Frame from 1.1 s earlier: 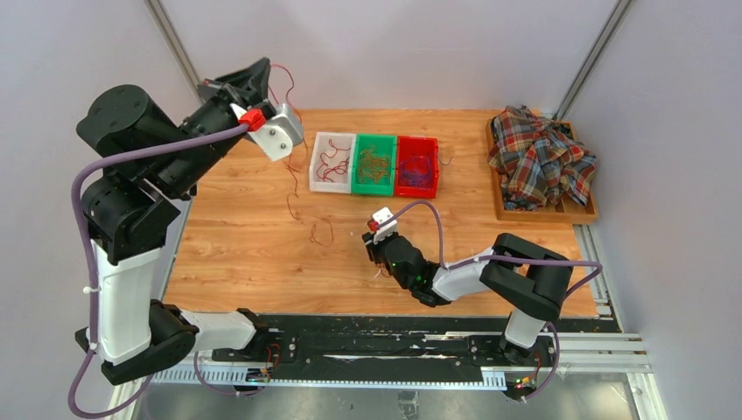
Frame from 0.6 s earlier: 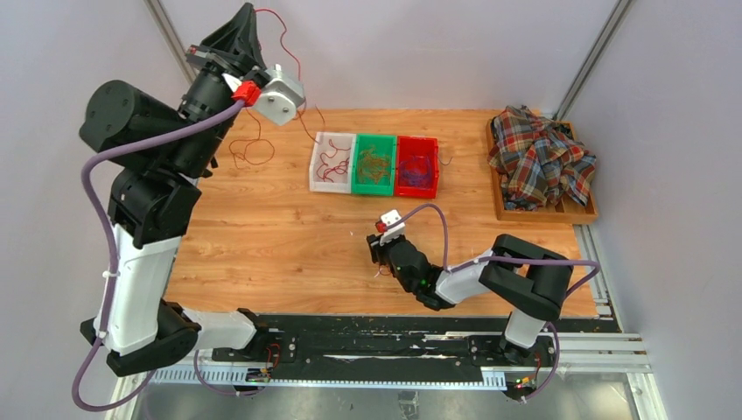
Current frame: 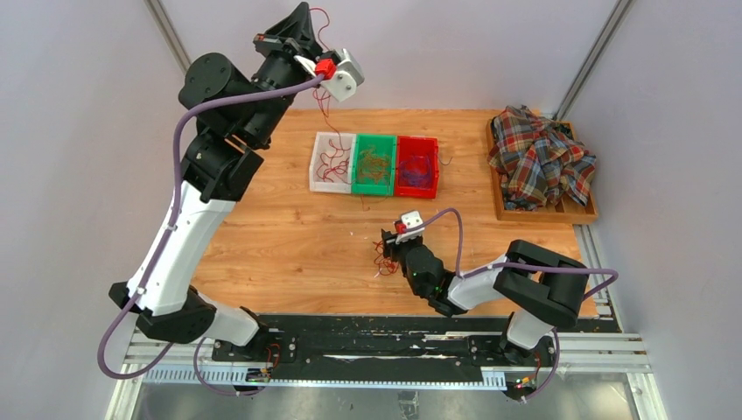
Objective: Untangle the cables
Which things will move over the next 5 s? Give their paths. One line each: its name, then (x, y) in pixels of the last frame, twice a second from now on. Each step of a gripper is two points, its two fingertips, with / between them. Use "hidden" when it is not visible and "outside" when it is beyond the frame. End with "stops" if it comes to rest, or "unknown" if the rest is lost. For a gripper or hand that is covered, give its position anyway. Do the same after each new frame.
long thin red cable: (328, 114) (322, 110) (318, 111) (328, 136) (331, 153) (332, 158) stops
robot's left gripper: (307, 6)/(308, 6) (343, 1)/(343, 1) outside (326, 46)/(326, 46) (318, 72)/(318, 72) (327, 107)/(327, 107) (343, 118)/(343, 118) (335, 148)/(335, 148) (336, 157)/(336, 157) (326, 131)/(340, 148) (321, 123)/(338, 146)
robot's right gripper: (382, 229)/(398, 223) (386, 227)/(402, 222) (388, 227)/(403, 222) (390, 227)/(405, 223) (391, 226)/(405, 223) (392, 226)/(406, 223) (395, 223)/(409, 220) (400, 223)/(412, 220) stops

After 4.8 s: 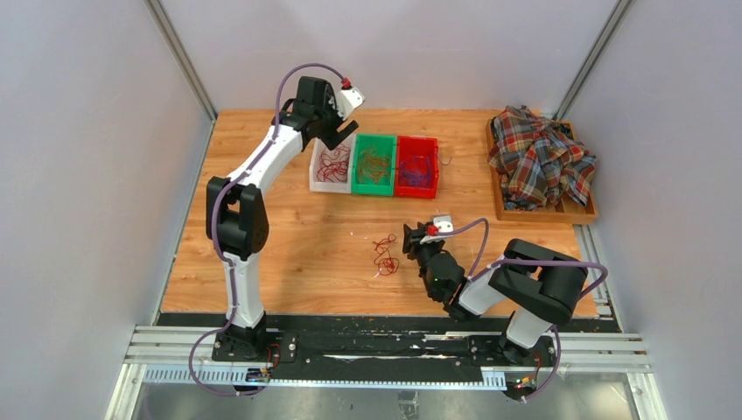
short coiled red cable: (385, 256) (385, 256) (385, 254) (385, 251) (385, 248) (349, 186) (333, 163) stops
robot's left gripper: (321, 115)/(339, 138) (343, 179)/(353, 205) (372, 230)/(376, 253) (389, 243)/(391, 264) (385, 249)/(385, 249) (342, 157)/(342, 157) (334, 153)/(335, 155) (310, 133)/(331, 155) (268, 179)/(297, 188) (268, 207)/(298, 214) (263, 201)/(293, 206)
robot's right gripper: (405, 223)/(417, 222) (405, 222)/(418, 221) (423, 218)/(436, 218) (445, 229)/(457, 231) (454, 234)/(462, 236) (461, 232)/(469, 234) (459, 232)/(468, 233) (448, 220)/(480, 222) (485, 203)/(519, 210) (511, 219)/(543, 230) (499, 212)/(531, 216)

